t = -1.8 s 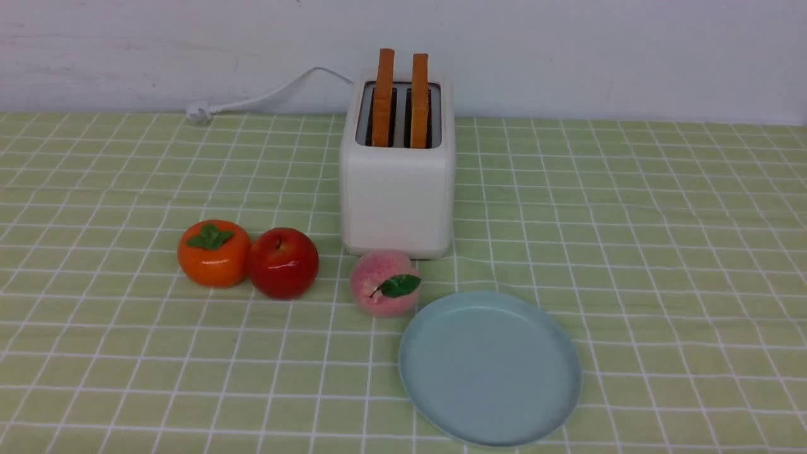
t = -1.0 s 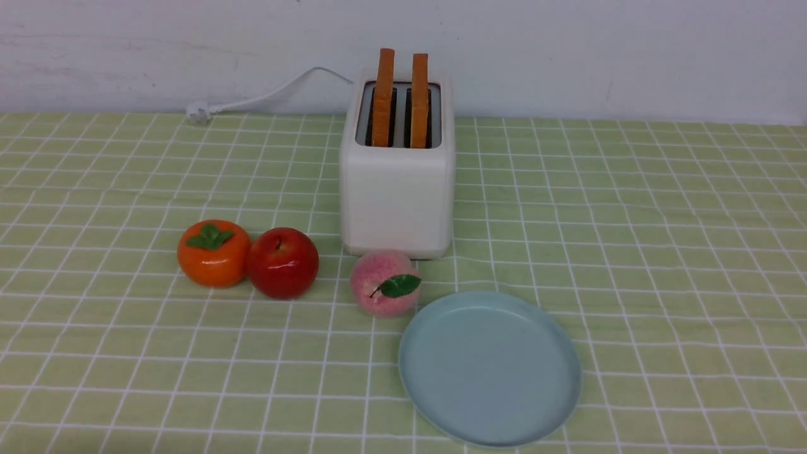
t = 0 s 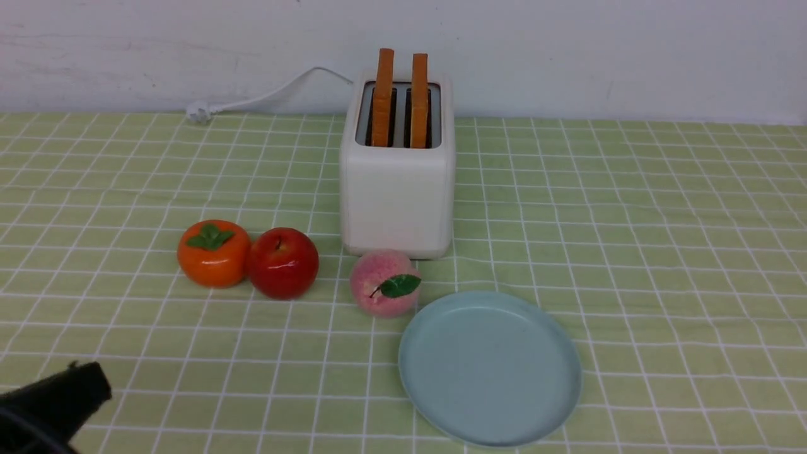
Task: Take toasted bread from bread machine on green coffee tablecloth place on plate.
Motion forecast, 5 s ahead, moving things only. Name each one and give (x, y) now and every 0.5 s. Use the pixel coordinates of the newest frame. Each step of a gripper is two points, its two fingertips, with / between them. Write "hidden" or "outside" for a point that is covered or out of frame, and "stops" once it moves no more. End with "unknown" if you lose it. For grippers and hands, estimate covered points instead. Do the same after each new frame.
toast slice: (382, 111) (382, 111) (382, 111) (382, 111) (382, 111) (387, 110) (379, 64) (456, 68) (478, 217) (485, 318) (499, 360)
robot's left gripper: (83, 374)/(83, 374) (143, 333)/(143, 333) (251, 175)/(251, 175) (358, 116)/(365, 118) (363, 98)/(413, 109) (387, 87)/(408, 91) (380, 41)/(390, 43) outside (517, 258)/(527, 265) (495, 281)/(510, 293) (524, 258)/(588, 307)
robot's right gripper: outside outside outside (792, 444)/(794, 443) (796, 433)/(798, 432) outside outside (806, 399)/outside outside stops

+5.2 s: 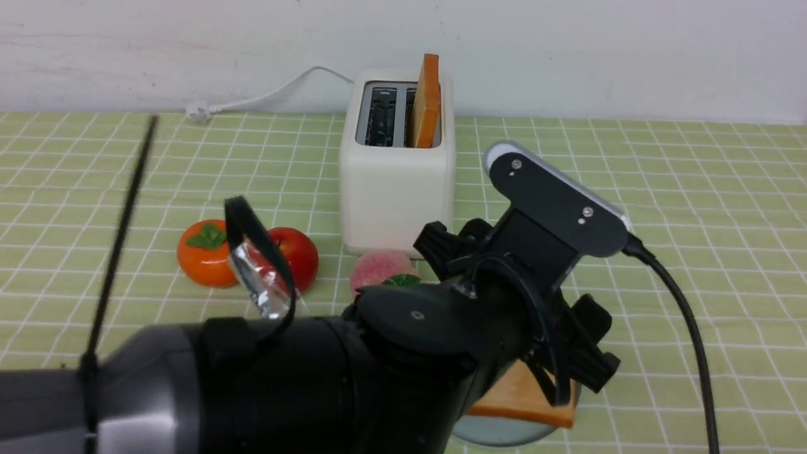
toast slice: (426, 113) (426, 113) (426, 113) (426, 113) (426, 113) (426, 111) (466, 80) (520, 215) (464, 315) (477, 316) (506, 343)
robot's left gripper: (516, 249)/(583, 297) (400, 188)/(400, 188) (240, 316)/(240, 316) (248, 346)/(248, 346) (271, 367)/(271, 367) (276, 393)/(276, 393) (262, 403)/(262, 404) outside outside stops
robot's right gripper: outside outside (645, 290)/(648, 289) (431, 132)/(440, 131) (416, 89)/(460, 90) (427, 97)/(444, 96) (447, 26)/(458, 26) (543, 217)/(554, 217) (477, 276)/(487, 278) (482, 278)/(502, 281) (571, 279)/(613, 278)

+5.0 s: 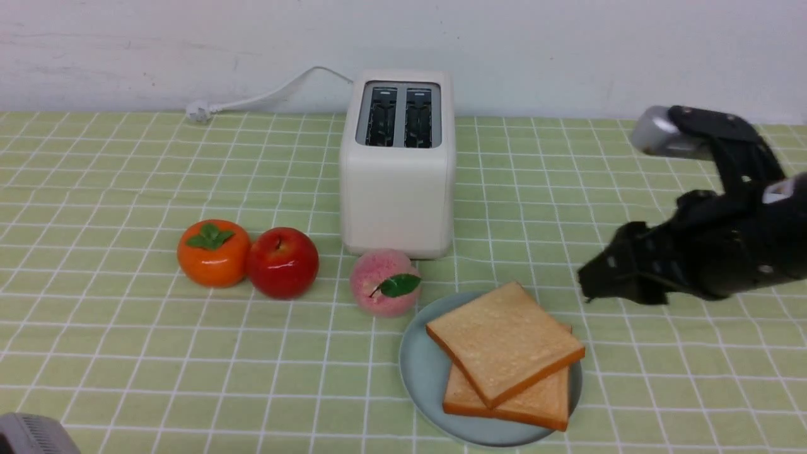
robot's left gripper: outside outside outside outside outside outside outside outside outside outside (198, 431)/(198, 431)
robot's right gripper: (571, 279)/(613, 278) outside outside outside outside outside stops

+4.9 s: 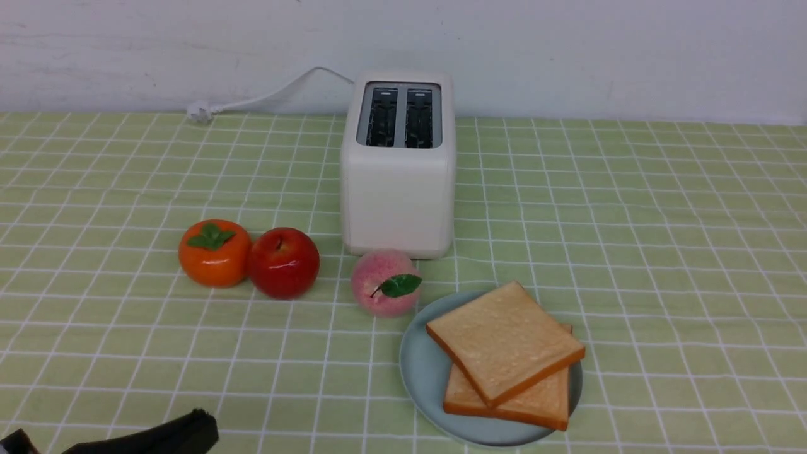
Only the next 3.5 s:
robot's left gripper: (213, 431)/(213, 431) (66, 430)/(66, 430) outside stops

